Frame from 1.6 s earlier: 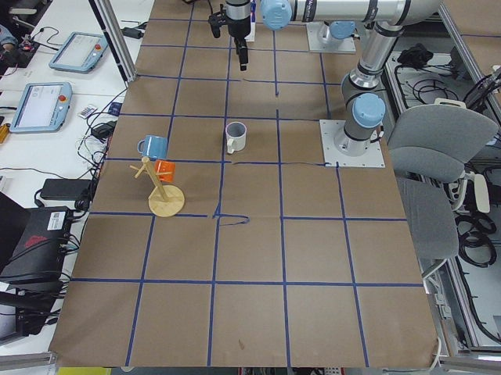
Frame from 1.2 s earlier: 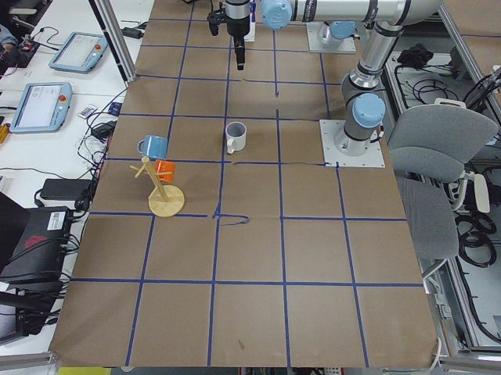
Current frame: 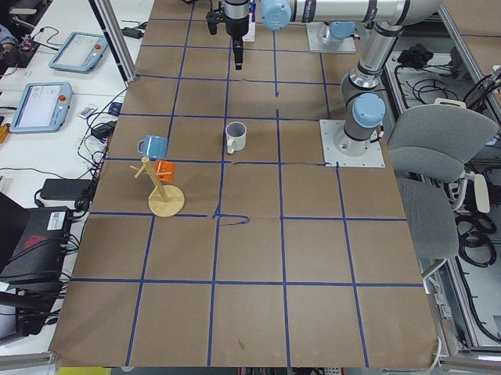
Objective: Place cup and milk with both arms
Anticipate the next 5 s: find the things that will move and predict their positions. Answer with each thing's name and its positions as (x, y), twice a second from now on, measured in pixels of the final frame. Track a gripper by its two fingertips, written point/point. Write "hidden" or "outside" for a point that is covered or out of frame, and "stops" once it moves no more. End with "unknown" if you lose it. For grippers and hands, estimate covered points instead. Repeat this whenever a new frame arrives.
robot's left gripper: (239, 70)/(237, 55) (239, 71)/(237, 56) (240, 72)/(238, 56) (240, 72)/(238, 56) (241, 72)/(239, 57) (242, 75)/(241, 60) (241, 90)/(237, 74) (243, 122)/(236, 106) (240, 138)/(230, 123) (239, 143)/(228, 130) (241, 145)/(230, 132)
robot's right gripper: outside outside outside outside outside outside outside outside (246, 6)/outside (248, 10)/outside (249, 11)/(250, 1)

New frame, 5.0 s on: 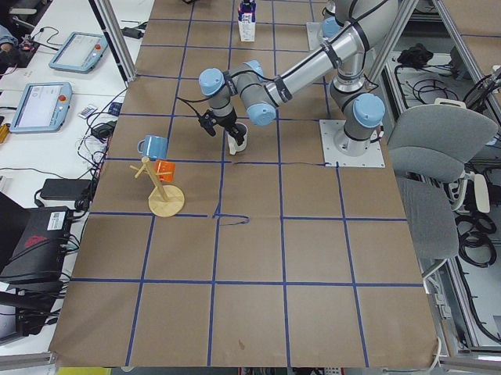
white mug: (237, 138) (238, 137) (238, 136) (237, 136) (232, 126) (223, 110) (214, 94) (226, 81) (237, 71) stops
blue and white milk carton: (247, 23) (247, 23) (247, 22) (247, 22) (242, 18) (234, 14) (225, 9) (224, 12) (223, 14) (223, 16) (223, 20)
robot's left gripper: (241, 145)/(230, 132) (241, 143)/(230, 131) (243, 141)/(233, 130) (245, 140)/(239, 133) (241, 137)/(241, 136) (228, 126)/(228, 125) (221, 93)/(220, 92) (234, 67)/(234, 67) (245, 68)/(244, 68) (249, 65)/(238, 61) (241, 64)/(227, 53)
robot's right gripper: (249, 11)/(250, 2) (247, 11)/(248, 2) (246, 11)/(246, 3) (246, 11)/(246, 6) (244, 8)/(245, 4) (239, 2)/outside outside (220, 2)/outside (222, 1)/outside (222, 3)/outside (223, 13)/(223, 8)

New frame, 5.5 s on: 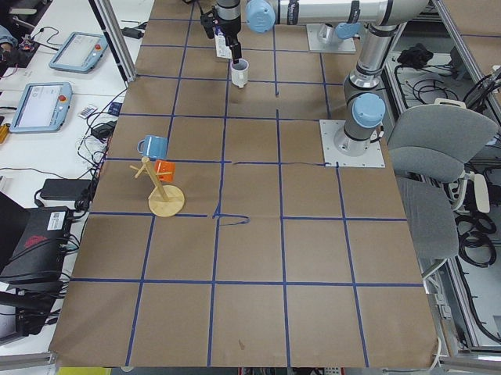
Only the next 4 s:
blue and white milk carton: (225, 38) (227, 44) (229, 50) stops
robot's left gripper: (236, 64)/(229, 48) (240, 64)/(238, 49) stops
robot's right gripper: (224, 25)/(225, 21) (227, 37)/(229, 33) (232, 43)/(233, 38) (233, 43)/(234, 39) (229, 37)/(232, 27) (225, 22)/(228, 12) outside outside outside

